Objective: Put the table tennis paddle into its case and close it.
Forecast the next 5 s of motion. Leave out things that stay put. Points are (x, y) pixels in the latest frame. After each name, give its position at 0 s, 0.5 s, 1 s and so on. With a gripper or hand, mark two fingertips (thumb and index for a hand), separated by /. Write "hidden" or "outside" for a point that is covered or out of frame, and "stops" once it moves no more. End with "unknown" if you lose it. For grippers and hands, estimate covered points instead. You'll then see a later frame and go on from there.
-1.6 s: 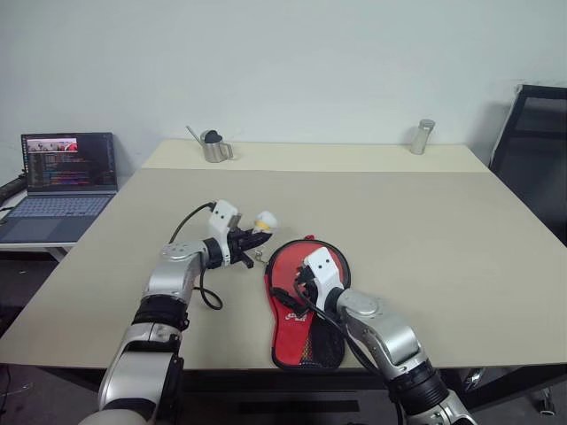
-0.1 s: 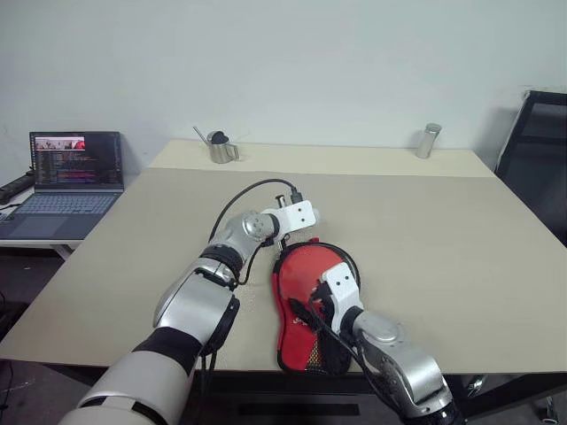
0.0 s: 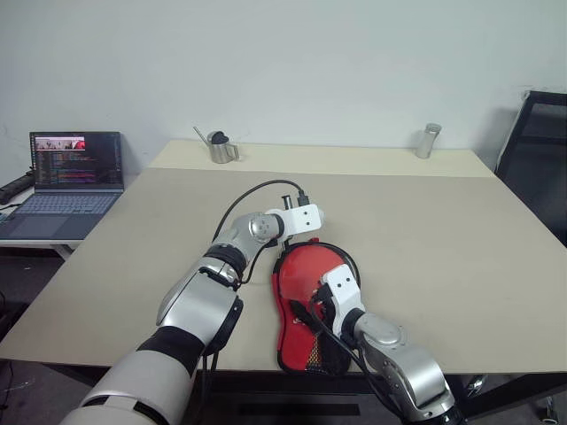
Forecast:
white plush zipper charm: (314, 216) (331, 223) (349, 230) (356, 242) (349, 247) (339, 247) (338, 248) (330, 258) stops
left gripper: (315, 221)/(311, 215) (333, 227)/(329, 221) (351, 233)/(347, 228) (357, 245)/(355, 239) (349, 250)/(352, 239) (326, 255)/(329, 236) (294, 273)/(292, 250) (298, 285)/(291, 261) (313, 295)/(304, 266) (319, 301)/(310, 269) (319, 302)/(311, 269)
right gripper: (290, 301)/(317, 285) (291, 303)/(318, 288) (293, 305)/(319, 291) (290, 309)/(316, 295) (285, 308)/(311, 294) (285, 307)/(310, 290) (302, 305)/(324, 281) (338, 292)/(354, 261) (342, 276)/(357, 246) (327, 265)/(345, 239) (311, 265)/(331, 242)
human hand: outside outside (23, 197)/(56, 190) (15, 206)/(49, 203) (2, 209)/(35, 213) outside outside outside outside outside outside

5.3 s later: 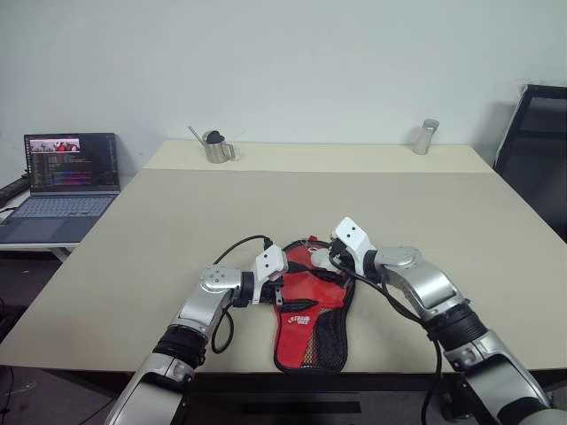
red and black paddle case: (312, 304) (311, 304) (310, 304) (309, 305) (310, 305) (312, 305) (315, 305) (318, 305) (322, 306) (327, 307) (328, 308)
white plush zipper charm: (326, 260) (329, 248) (332, 236) (335, 228) (341, 233) (357, 235) (383, 258) (395, 302) (403, 348) (398, 384) (374, 394)
left gripper: (318, 302)/(310, 269) (317, 300)/(309, 267) (316, 297)/(308, 265) (314, 297)/(306, 263) (315, 297)/(306, 263) (317, 297)/(308, 265) (319, 297)/(311, 265) (322, 297)/(314, 266) (326, 299)/(320, 266) (331, 301)/(326, 267) (333, 302)/(328, 268)
right gripper: (308, 270)/(330, 249) (313, 256)/(328, 240) (317, 242)/(326, 230) (321, 232)/(325, 225) (329, 235)/(333, 228) (346, 237)/(352, 228) (375, 263)/(382, 253) (387, 309)/(397, 296) (393, 356)/(405, 339) (394, 394)/(406, 373) (393, 410)/(397, 384)

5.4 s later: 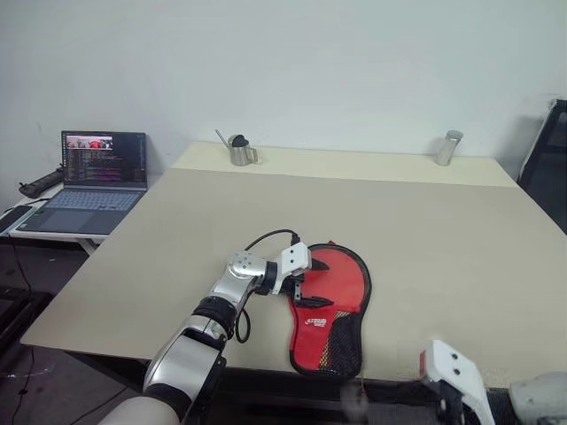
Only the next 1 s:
left gripper: (334, 303)/(330, 268) (307, 287)/(295, 254) (283, 268)/(262, 237)
right gripper: (392, 423)/(390, 392) (384, 339)/(389, 307) (388, 257)/(405, 235)

